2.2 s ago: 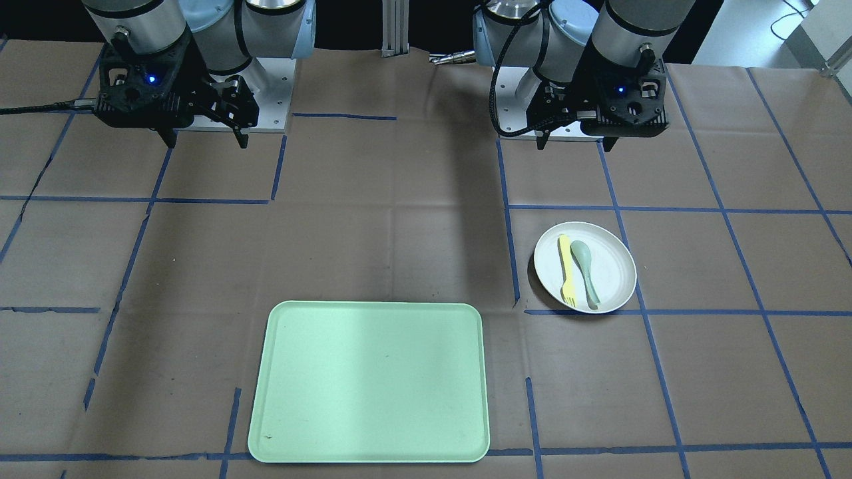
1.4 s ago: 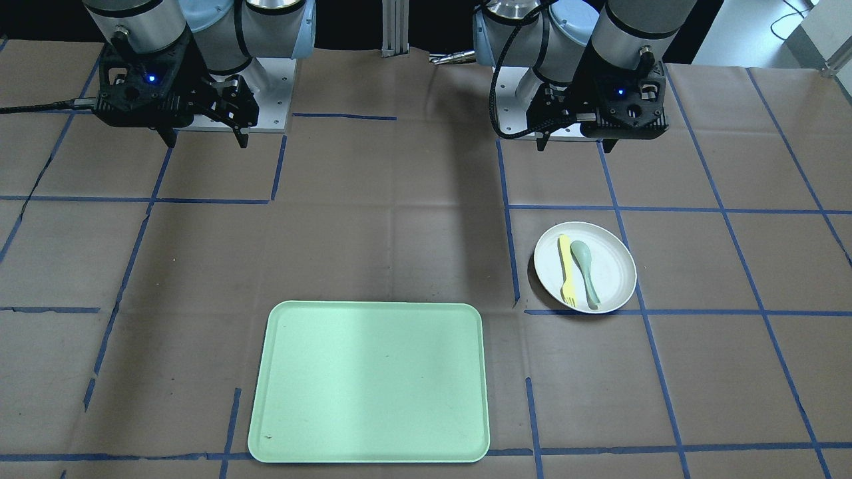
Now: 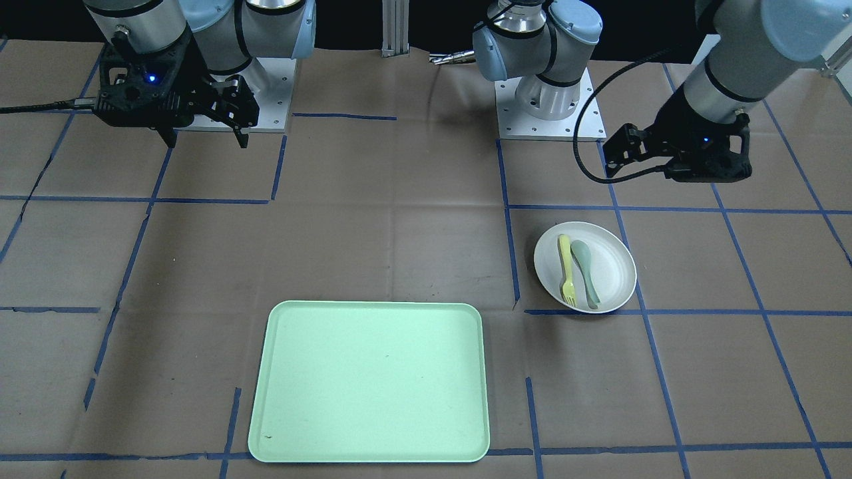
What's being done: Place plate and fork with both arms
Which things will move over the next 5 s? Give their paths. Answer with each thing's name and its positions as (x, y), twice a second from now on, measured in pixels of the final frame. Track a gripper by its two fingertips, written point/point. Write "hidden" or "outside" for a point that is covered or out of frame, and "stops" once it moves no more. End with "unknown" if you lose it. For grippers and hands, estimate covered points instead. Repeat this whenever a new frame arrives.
white round plate: (584, 267) (584, 267) (584, 267) (584, 267) (584, 267) (583, 267) (583, 267) (582, 268) (582, 275) (563, 286) (504, 321)
yellow plastic fork: (566, 270) (566, 270) (566, 270) (566, 270) (566, 270) (565, 270) (564, 270) (564, 271) (570, 285) (552, 297) (493, 331)
grey-green spoon: (584, 273) (584, 273) (584, 273) (584, 273) (584, 273) (583, 273) (583, 273) (582, 274) (582, 282) (564, 294) (506, 329)
robot's left gripper: (661, 175)/(608, 174) (674, 204)/(628, 203) (662, 232)/(620, 230) (659, 257)/(623, 256) (654, 264)/(620, 263) (646, 266)/(617, 266) (632, 268)/(620, 268) (627, 268)/(619, 268) (625, 268)/(624, 268) (613, 280)/(612, 280) (552, 323)/(550, 322)

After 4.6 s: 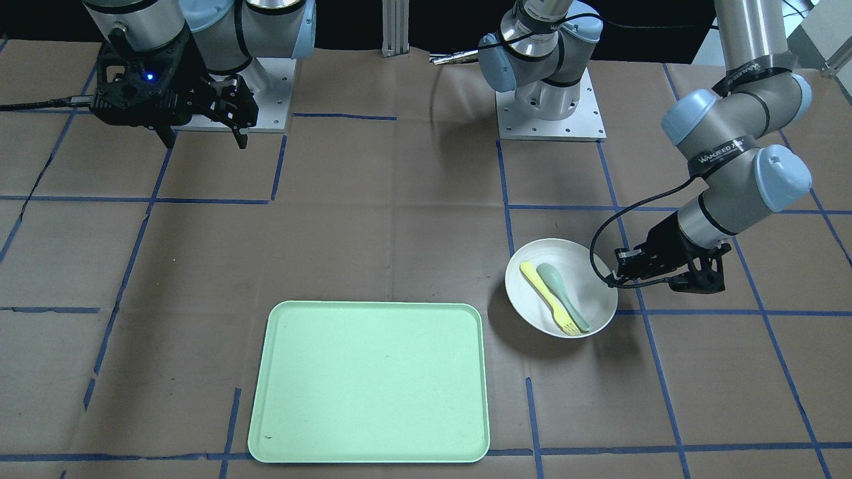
white round plate: (560, 287) (497, 326) (433, 364) (401, 381) (400, 377) stops
yellow plastic fork: (550, 298) (485, 335) (420, 372) (389, 388) stops
grey-green spoon: (562, 295) (499, 334) (435, 372) (405, 389) stops
robot's left gripper: (608, 284)/(607, 283) (543, 330)/(542, 330) (477, 378)/(475, 378) (450, 392)/(449, 392) (449, 385)/(447, 385) (460, 387)/(447, 383) (481, 387)/(435, 375) (527, 337)/(475, 325) (582, 212)/(522, 203) (590, 149)/(529, 144) (590, 147)/(529, 136)
robot's right gripper: (242, 146)/(176, 145) (243, 147)/(176, 146) (242, 147)/(176, 147) (241, 147)/(175, 147) (241, 147)/(174, 146) (240, 147)/(174, 147) (240, 148)/(174, 147) (237, 150)/(171, 148) (237, 152)/(171, 151) (250, 182)/(183, 181) (289, 232)/(222, 235)

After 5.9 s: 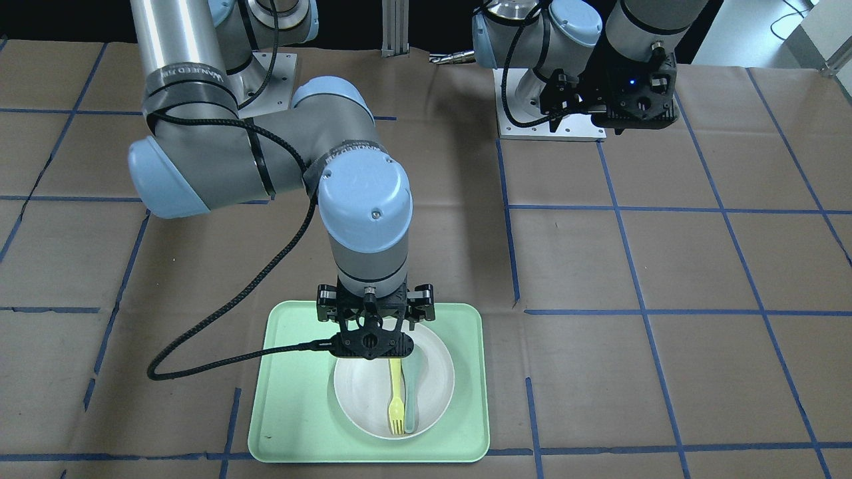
yellow plastic fork: (394, 386) (394, 386) (394, 386) (394, 386) (394, 386) (394, 386) (394, 386) (393, 386) (392, 387) (383, 380) (361, 374)
robot's left gripper: (613, 131)/(554, 128) (625, 138)/(566, 141) (618, 150)/(559, 152) (606, 155)/(547, 155) (600, 159)/(541, 157) (599, 158)/(540, 155) (598, 155)/(539, 152) (597, 151)/(538, 148) stops
robot's right gripper: (408, 324)/(348, 324) (415, 347)/(361, 347) (406, 357)/(371, 357) (404, 361)/(376, 361) (403, 366)/(379, 366) (404, 371)/(380, 371) (405, 375)/(381, 376) (401, 377)/(383, 377) (398, 378)/(388, 378) (398, 375)/(388, 375) (363, 361)/(353, 360)

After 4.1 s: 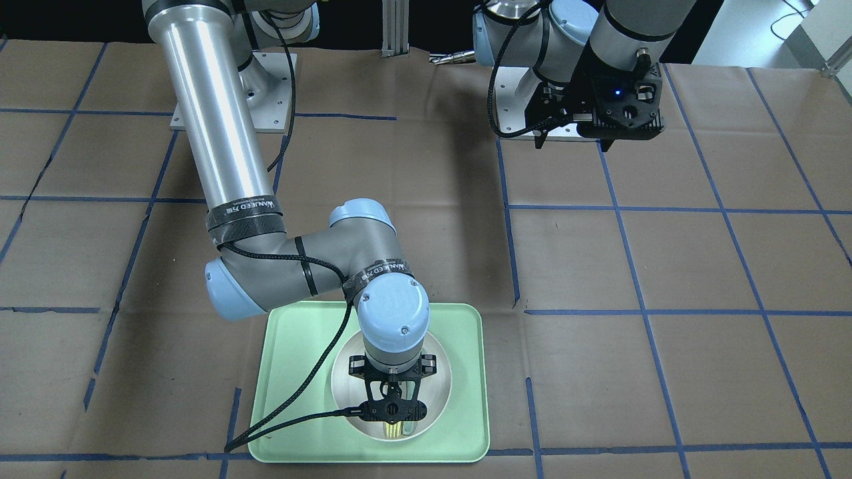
yellow plastic fork: (391, 387) (380, 378) (348, 374) (303, 375) (291, 379) (293, 384) (296, 389) stops
robot's right gripper: (398, 379)/(388, 379) (395, 370)/(385, 369) (343, 361)/(332, 360) (297, 365)/(286, 363) (297, 377)/(287, 376) (305, 380)/(278, 377) (302, 352)/(245, 349) (249, 257)/(185, 257) (240, 165)/(174, 163) stops

